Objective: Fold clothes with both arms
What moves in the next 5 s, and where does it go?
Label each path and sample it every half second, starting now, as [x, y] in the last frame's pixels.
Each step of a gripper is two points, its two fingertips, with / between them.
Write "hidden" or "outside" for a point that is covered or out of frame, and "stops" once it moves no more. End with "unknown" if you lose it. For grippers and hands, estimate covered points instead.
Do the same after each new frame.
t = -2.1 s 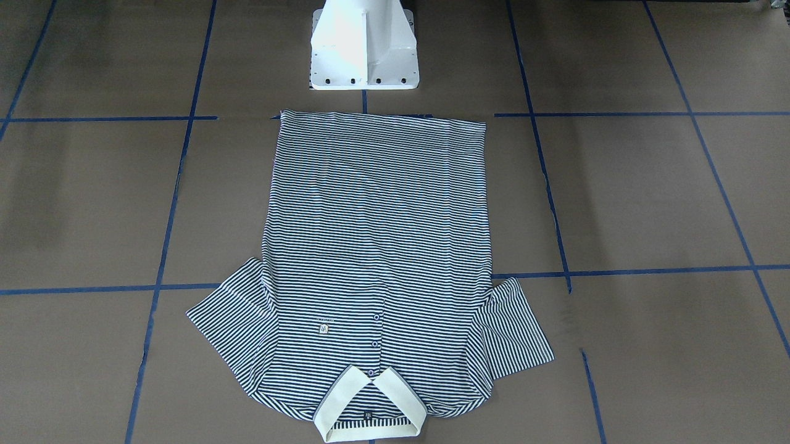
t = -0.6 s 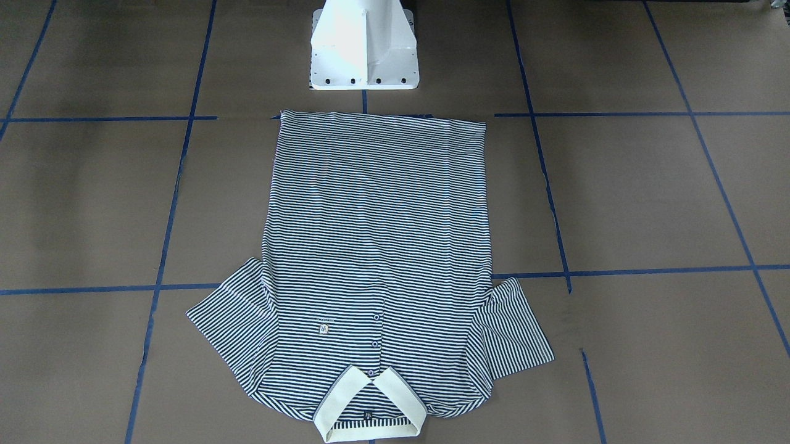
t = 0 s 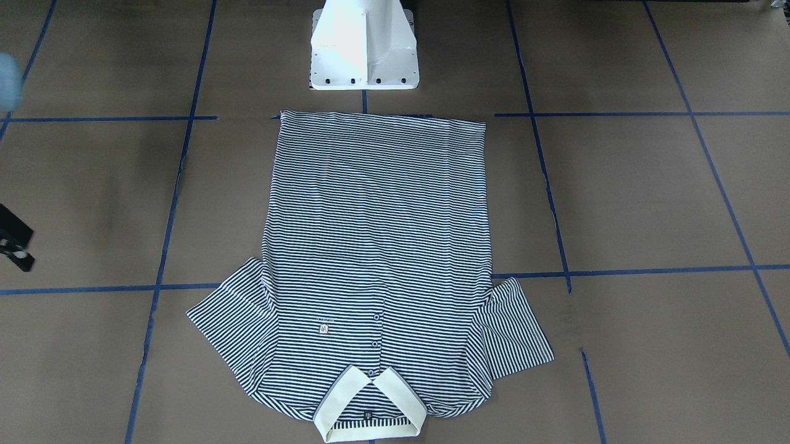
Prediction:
robot's right gripper: [25, 272]/outside [153, 313]/[116, 315] [194, 314]/[168, 315] [203, 318]/[179, 318] [207, 319]/[183, 319] [208, 319]/[184, 319] [198, 320]/[196, 320] [207, 322]/[207, 322] [282, 319]/[282, 319] [331, 326]/[331, 326] [351, 321]/[337, 318]

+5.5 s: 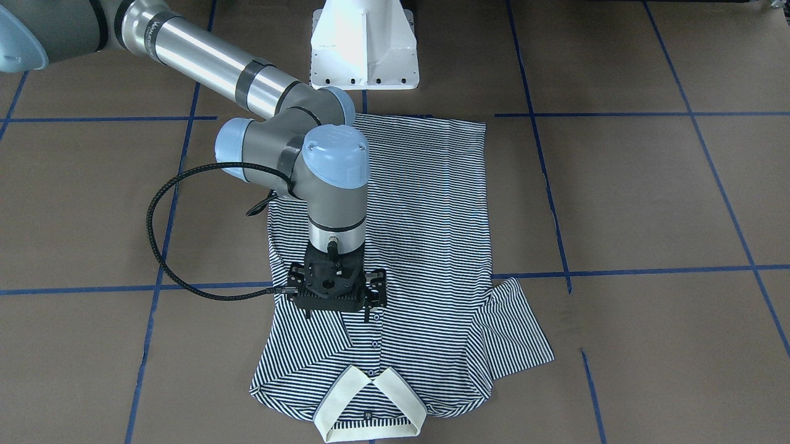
robot's left gripper: outside outside/[777, 234] [711, 310]/[671, 301] [616, 348]/[584, 346] [575, 353]/[546, 351] [567, 359]/[542, 357] [564, 361]/[541, 360] [558, 358]/[536, 356] [553, 356]/[536, 355] [540, 354]/[539, 354] [515, 345]/[514, 345]
robot's right gripper: [367, 323]/[316, 320] [306, 338]/[245, 342] [128, 323]/[62, 338] outside outside stops

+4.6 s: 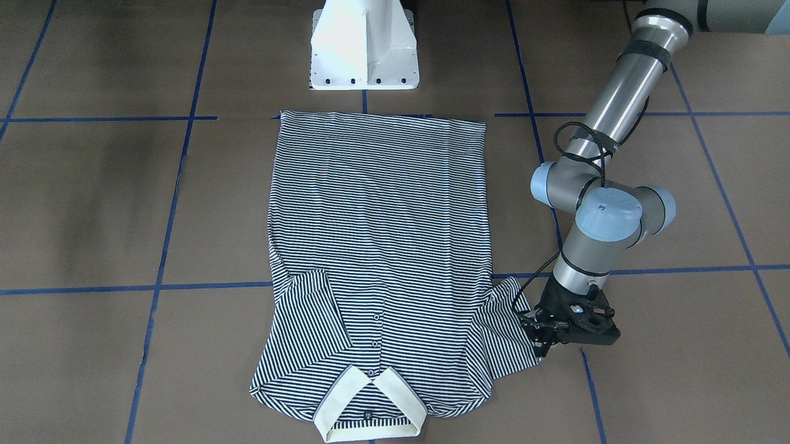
robot's left gripper: [539, 354]/[538, 354] [510, 344]/[509, 343] [439, 323]/[439, 323] [430, 316]/[416, 317] [437, 289]/[388, 285] [482, 240]/[434, 231] [505, 173]/[464, 165] [487, 134]/[461, 133] [484, 125]/[465, 126] stops
robot's right gripper: outside outside outside outside [33, 285]/outside [196, 212]/[145, 216] [295, 129]/[254, 131] [313, 97]/[277, 98] stops

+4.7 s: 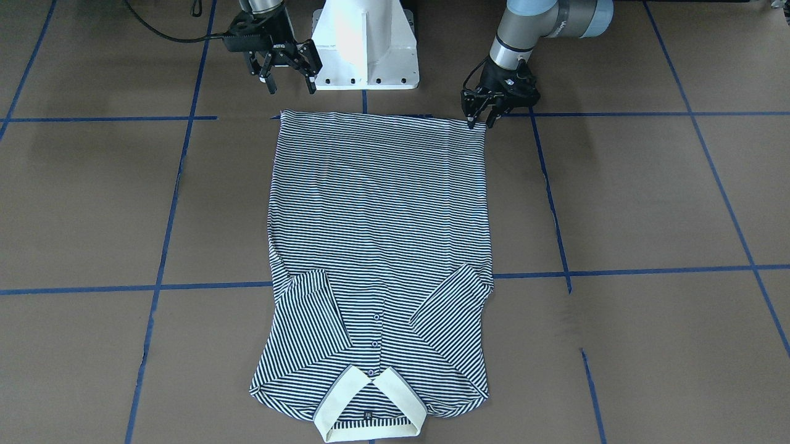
robot's left gripper: [487, 128]/[469, 129] [485, 128]/[470, 129] [477, 129]/[477, 129] [478, 128]/[476, 128] [486, 128]/[471, 129] [485, 128]/[471, 128] [478, 129]/[477, 129] [477, 129]/[477, 129] [475, 123]/[474, 123] [471, 112]/[471, 112] [472, 112]/[471, 112]
robot's right gripper: [314, 95]/[278, 95] [314, 95]/[277, 96] [314, 95]/[277, 96] [314, 95]/[277, 96] [314, 95]/[277, 96] [313, 95]/[276, 96] [312, 96]/[275, 96] [311, 96]/[275, 96] [312, 97]/[275, 97] [310, 108]/[281, 106] [305, 117]/[283, 114]

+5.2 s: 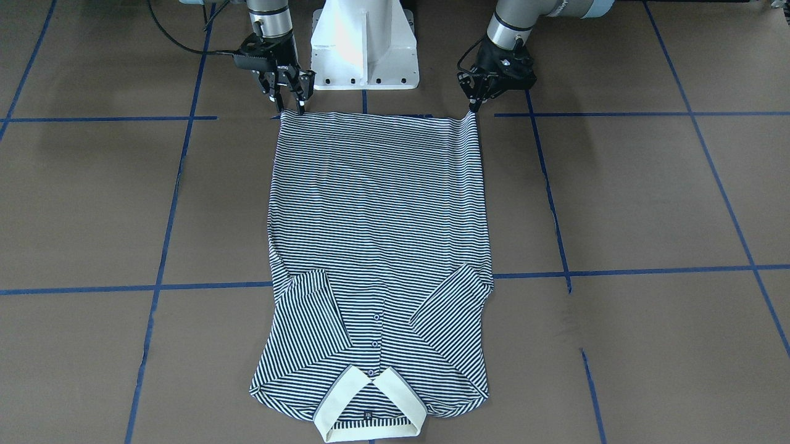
striped polo shirt: [377, 275] [377, 275] [376, 273] [376, 239] [376, 204] [375, 173] [381, 208] [386, 233] [389, 250] stops
robot's left gripper: [472, 112]/[472, 112] [472, 112]/[472, 112] [472, 111]/[472, 111] [471, 106]/[470, 106] [481, 29]/[481, 29] [478, 23]/[478, 23] [520, 119]/[520, 119] [540, 217]/[540, 217] [537, 267]/[537, 267] [519, 277]/[517, 277] [534, 256]/[501, 252]
robot's right gripper: [304, 117]/[283, 114] [301, 118]/[282, 116] [297, 119]/[288, 118] [289, 111]/[288, 111] [261, 36]/[260, 36] [257, 29]/[257, 29] [261, 92]/[260, 92] [270, 204]/[269, 203] [271, 284]/[270, 284] [265, 300]/[264, 299] [267, 304]/[233, 301]

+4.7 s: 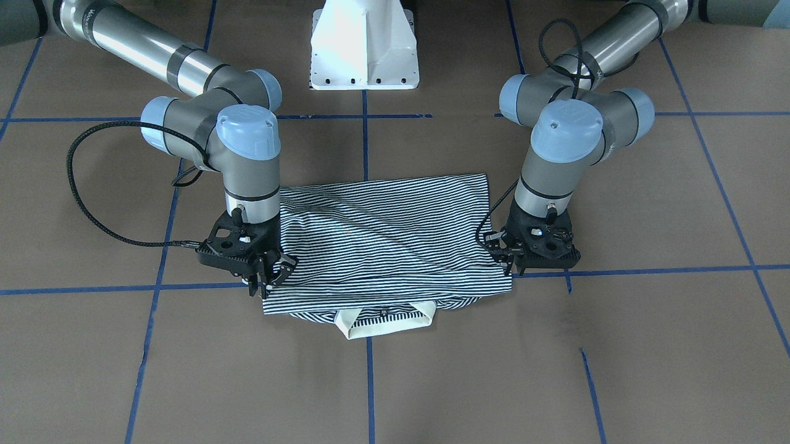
striped polo shirt: [385, 250] [385, 250] [385, 250] [385, 250] [387, 250] [388, 250] [422, 275] [466, 308] [481, 316] [489, 319] [489, 319]
robot's left gripper: [518, 272]/[507, 272] [548, 241]/[503, 234] [523, 193]/[486, 189] [493, 184]/[473, 183] [481, 181]/[470, 181] [481, 180]/[480, 180] [547, 232]/[546, 232] [594, 346]/[593, 346] [626, 394]/[619, 394] [682, 391]/[626, 385] [686, 383]/[628, 375]
robot's right gripper: [266, 301]/[257, 299] [260, 300]/[211, 299] [251, 291]/[197, 293] [250, 291]/[196, 293] [248, 291]/[193, 292] [247, 291]/[192, 292] [247, 291]/[193, 292] [249, 290]/[195, 290] [256, 286]/[203, 286] [334, 291]/[290, 284] [409, 299]/[377, 290]

